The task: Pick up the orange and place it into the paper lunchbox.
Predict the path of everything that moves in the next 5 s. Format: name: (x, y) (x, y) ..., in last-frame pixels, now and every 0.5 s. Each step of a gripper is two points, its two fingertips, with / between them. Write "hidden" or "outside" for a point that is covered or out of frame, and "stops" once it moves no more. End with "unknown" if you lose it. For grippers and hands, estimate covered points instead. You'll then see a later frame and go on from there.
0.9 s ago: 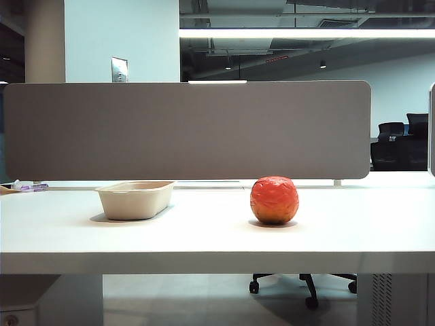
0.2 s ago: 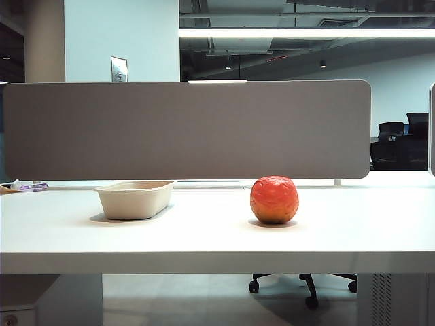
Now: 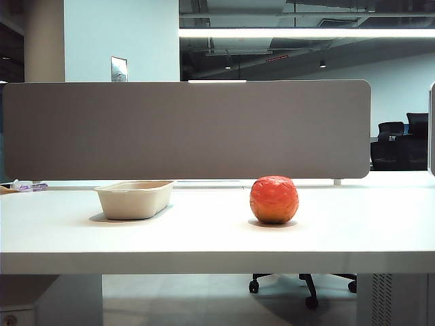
red-orange round fruit: (275, 200) (275, 200) (256, 191) (164, 147) (134, 172) (135, 194) stops
robot's left gripper: outside outside (89, 5)/(89, 5) (55, 11)/(55, 11) (51, 3)/(51, 3) (49, 2)/(49, 2) (45, 6)/(45, 6) (38, 15)/(38, 15) (15, 38)/(15, 38) outside outside
robot's right gripper: outside outside (246, 150)/(282, 157) (181, 101)/(209, 109) (106, 171)/(148, 174) (244, 10)/(244, 10) outside outside outside outside outside

